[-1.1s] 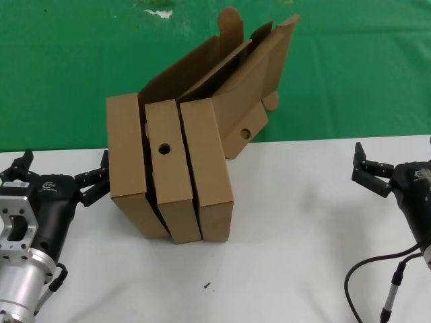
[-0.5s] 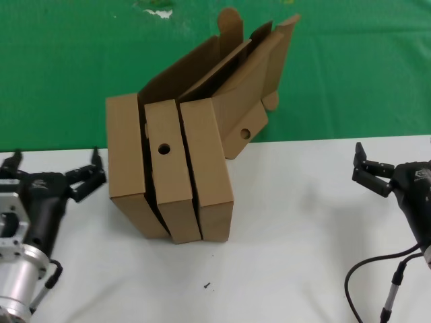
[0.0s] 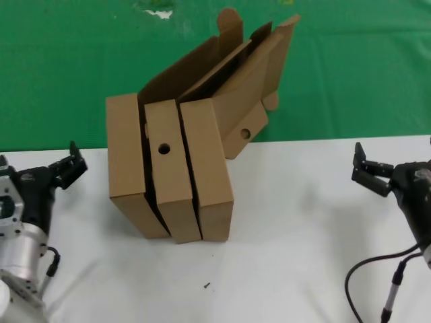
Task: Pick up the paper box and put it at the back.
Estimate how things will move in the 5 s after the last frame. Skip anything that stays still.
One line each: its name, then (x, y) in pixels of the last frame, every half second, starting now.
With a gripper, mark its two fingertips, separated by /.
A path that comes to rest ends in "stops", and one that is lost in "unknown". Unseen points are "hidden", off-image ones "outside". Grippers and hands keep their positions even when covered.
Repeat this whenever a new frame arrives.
brown cardboard box with open lid: (229, 131) (242, 130) (256, 129) (261, 129) (260, 129) (260, 129) (260, 129) (260, 129) (260, 129) (257, 129) (289, 118)
brown cardboard box with round side hole: (200, 132) (214, 132) (229, 131) stops
brown cardboard box with open lid: (166, 127) (183, 128) (199, 129) (201, 127) (189, 123) stops
left gripper: (2, 155)/(73, 143) (40, 152)/(106, 139) (78, 148)/(139, 135) (86, 146)/(147, 133) (55, 144)/(119, 133) (45, 142)/(107, 133) (54, 136)/(102, 130) (66, 131)/(91, 127) (75, 129)/(83, 128) stops
right gripper: (358, 143)/(430, 137) (358, 143)/(430, 137) (358, 143)/(430, 137) (358, 143)/(430, 137) (352, 157)/(423, 143) (327, 202)/(389, 166) (274, 273)/(306, 204) (263, 278)/(281, 212) (252, 252)/(275, 213) (248, 232)/(264, 216) (271, 213)/(280, 208)

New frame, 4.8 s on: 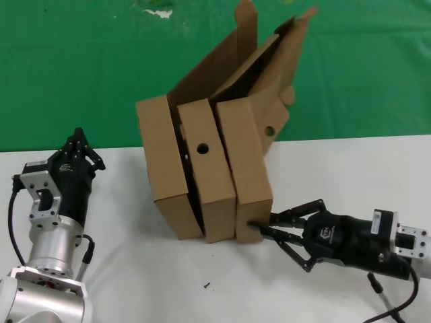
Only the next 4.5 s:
brown cardboard box with open lid: (261, 128) (333, 103) (389, 67) (360, 72) (359, 66) (356, 72) stops
left gripper: (77, 129)/(81, 129) (75, 129)/(79, 129) (76, 129)/(80, 129) (77, 129)/(81, 129) (77, 129)/(81, 129) (77, 129)/(81, 129) (73, 130)/(78, 130) (57, 135)/(82, 133) (44, 141)/(89, 139) (31, 146)/(96, 145)
right gripper: (249, 223)/(259, 217) (304, 197)/(312, 195) (374, 153)/(377, 149) (368, 137)/(370, 133) (362, 132)/(365, 126) (356, 137)/(366, 112) (338, 135)/(362, 87) (321, 140)/(359, 83) (323, 138)/(374, 92) (324, 136)/(389, 101)

